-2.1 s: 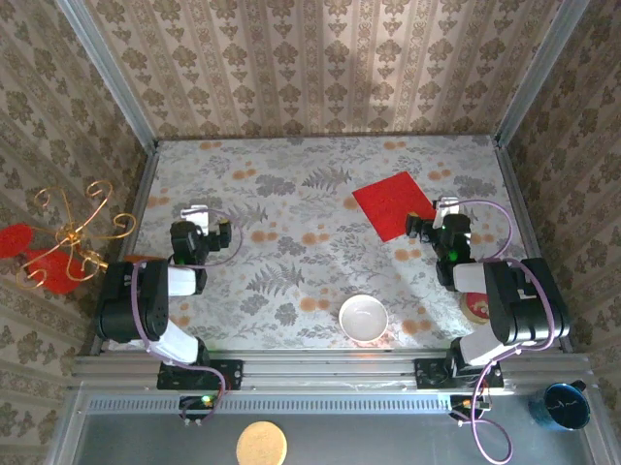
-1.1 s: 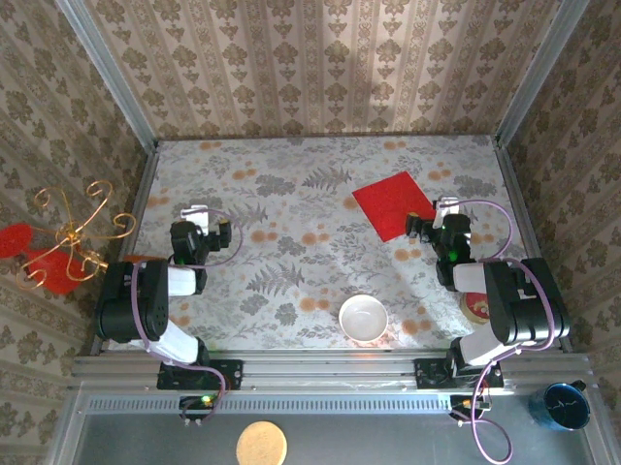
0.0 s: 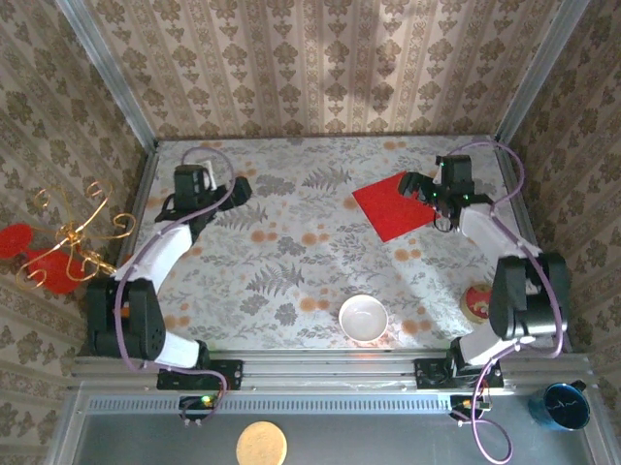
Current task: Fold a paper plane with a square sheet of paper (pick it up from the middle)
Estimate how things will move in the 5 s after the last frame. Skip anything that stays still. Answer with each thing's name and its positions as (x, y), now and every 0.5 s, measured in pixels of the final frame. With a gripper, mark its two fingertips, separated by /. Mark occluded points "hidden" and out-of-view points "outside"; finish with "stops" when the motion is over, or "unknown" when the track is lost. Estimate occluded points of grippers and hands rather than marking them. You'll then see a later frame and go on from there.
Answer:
red paper sheet: (395, 205) (395, 205) (383, 214) (352, 235) (333, 248) (330, 245) (323, 241) (319, 244) (314, 247) (313, 245) (310, 244)
robot's left gripper: (216, 195)/(245, 185) (300, 219)/(324, 210) (313, 230)/(337, 219) (290, 232)/(310, 217) (307, 244)/(325, 231) (303, 251)/(323, 236) (291, 239)/(312, 223) (287, 234)/(310, 220) (292, 252)/(316, 239) stops
robot's right gripper: (407, 183)/(438, 194) (392, 185)/(416, 196) (391, 196)/(414, 210) (334, 226)/(356, 242) (341, 206)/(358, 215) (339, 219)/(355, 224) (338, 232)/(354, 239) (333, 236)/(348, 244) (333, 238)/(345, 244) (331, 237)/(341, 243) (322, 238)/(329, 242)

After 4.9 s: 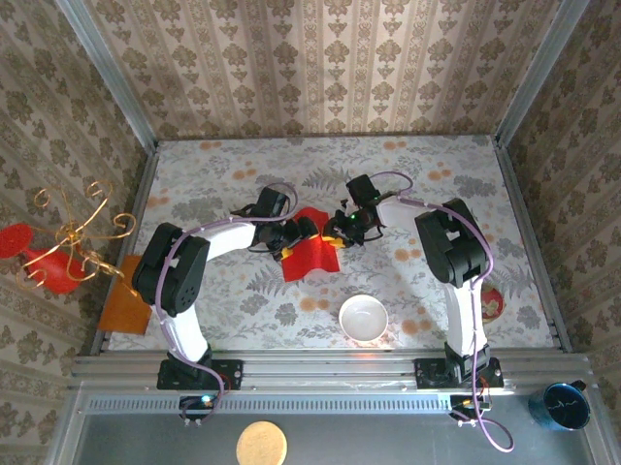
red paper sheet: (310, 243) (309, 245) (296, 214) (310, 199) (311, 202) (311, 206) (318, 219) (319, 228) (318, 235) (313, 241) (312, 242)
robot's left gripper: (292, 251)/(314, 236) (292, 251)/(307, 242) (292, 217)/(298, 213) (305, 201)/(308, 197) (302, 204)/(306, 200) (301, 208)/(305, 205) (310, 225)/(317, 218) (301, 234)/(316, 221) (286, 241)/(306, 226) (296, 239)/(317, 232) (296, 244)/(309, 241)
robot's right gripper: (324, 239)/(331, 243) (321, 237)/(328, 241) (341, 201)/(354, 211) (320, 198)/(332, 208) (319, 196)/(326, 203) (323, 202)/(327, 205) (331, 209)/(332, 210) (342, 216)/(342, 217) (330, 226)/(331, 226) (326, 234)/(326, 235) (324, 239)/(326, 241)

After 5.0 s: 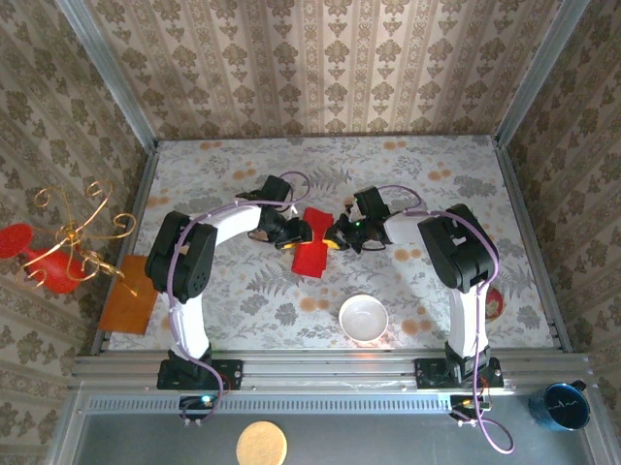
robot's left gripper: (296, 244)/(309, 241) (295, 247)/(305, 245) (295, 248)/(306, 246) (295, 249)/(306, 248) (295, 249)/(306, 249) (295, 250)/(306, 249) (295, 250)/(307, 250) (295, 250)/(306, 250) (294, 251)/(306, 250) (287, 238)/(300, 236) (309, 237)/(314, 235)
robot's right gripper: (324, 239)/(326, 241) (339, 227)/(347, 233) (345, 228)/(354, 234) (340, 233)/(348, 239) (340, 233)/(347, 238) (334, 236)/(342, 241) (324, 239)/(331, 243) (320, 241)/(323, 243) (319, 244)/(322, 245) stops

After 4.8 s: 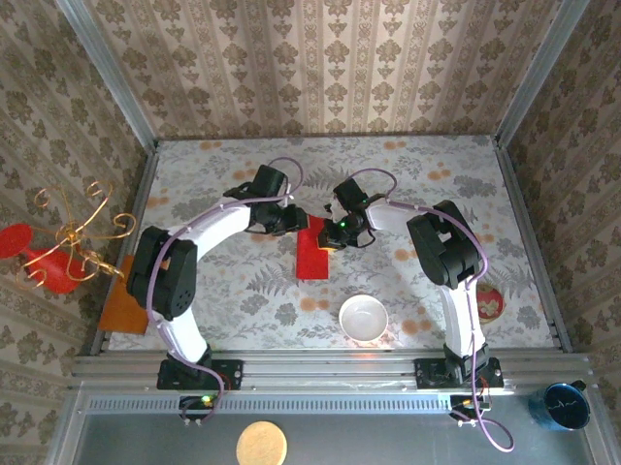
robot's left gripper: (297, 228)/(306, 226) (314, 243)/(316, 242) (309, 249)/(310, 249) (277, 250)/(278, 249) (313, 244)/(314, 243) (277, 236)/(278, 235) (311, 231)/(312, 231) (279, 222)/(280, 222) (311, 226)/(312, 226) (287, 211)/(288, 210) (308, 232)/(310, 232)

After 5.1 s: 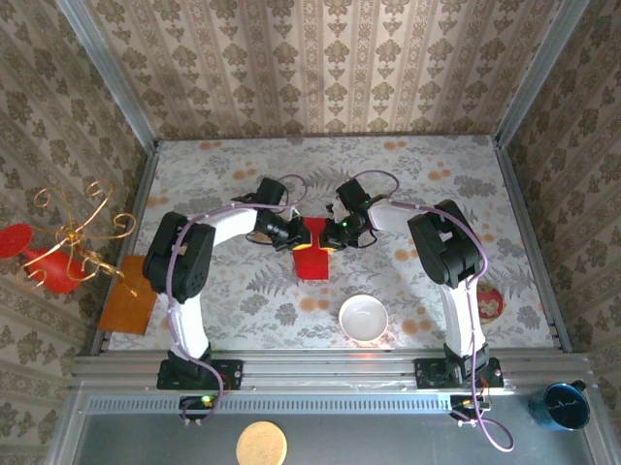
robot's left gripper: (310, 244)/(311, 243) (307, 260)/(308, 260) (287, 265)/(288, 265) (307, 265)/(308, 265) (290, 282)/(290, 282) (290, 265)/(292, 264) (307, 254)/(309, 253) (312, 264)/(314, 263) (315, 261)/(317, 260) (317, 252)/(319, 252) (315, 258)/(317, 257)
robot's right gripper: (324, 249)/(325, 249) (324, 249)/(325, 249) (324, 249)/(325, 250) (324, 249)/(325, 249) (325, 250)/(326, 250) (325, 246)/(327, 246) (320, 237)/(326, 239) (329, 239)/(335, 242) (335, 240)/(341, 242) (326, 236)/(328, 237) (327, 243)/(329, 244)

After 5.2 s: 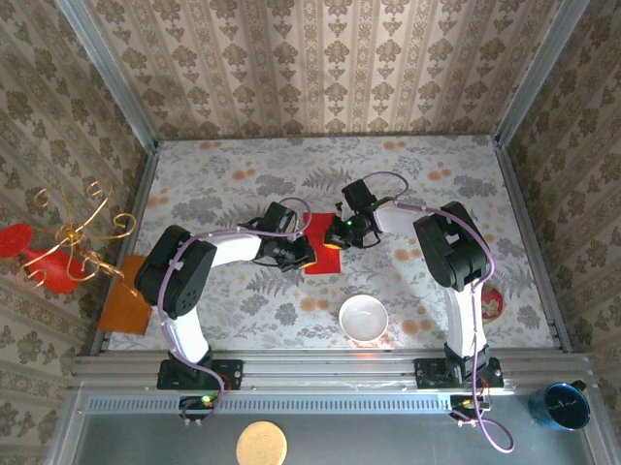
robot's left gripper: (314, 261)/(315, 261) (312, 266)/(313, 265) (306, 275)/(308, 275) (300, 244)/(303, 242) (309, 239)/(312, 238) stops
robot's right gripper: (327, 243)/(329, 244) (327, 243)/(329, 244) (326, 243)/(328, 244) (323, 232)/(331, 235) (340, 246)/(350, 252) (337, 257)/(346, 262) (334, 263)/(341, 268) (331, 260)/(336, 263) (336, 263)/(336, 263) (339, 264)/(339, 265) (323, 253)/(323, 253)

